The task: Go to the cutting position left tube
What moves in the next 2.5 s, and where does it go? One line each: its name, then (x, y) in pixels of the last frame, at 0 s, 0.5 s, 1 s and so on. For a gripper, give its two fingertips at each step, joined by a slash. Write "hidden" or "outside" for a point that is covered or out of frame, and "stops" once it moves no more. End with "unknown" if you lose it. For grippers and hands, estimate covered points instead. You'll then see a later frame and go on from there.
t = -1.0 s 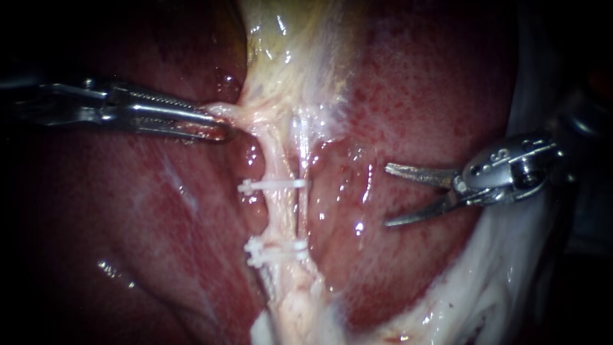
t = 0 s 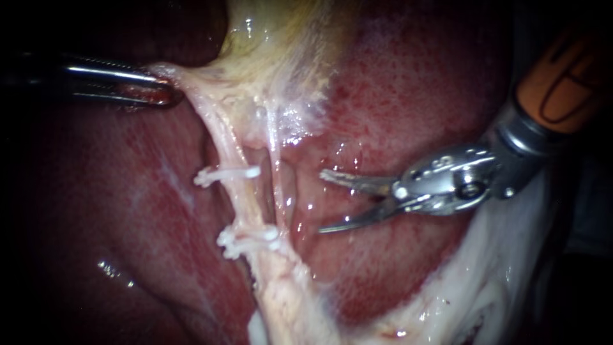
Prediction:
pale duct with white clips: (240, 186) (245, 189) (246, 189) (246, 190) (237, 193) (235, 198)
left gripper: (180, 90)/(177, 101) (186, 99)/(182, 109) stops
right gripper: (321, 174)/(319, 231) (260, 191)/(255, 241) (263, 187)/(262, 231) (224, 198)/(228, 241) (190, 199)/(194, 239) (176, 205)/(181, 249)

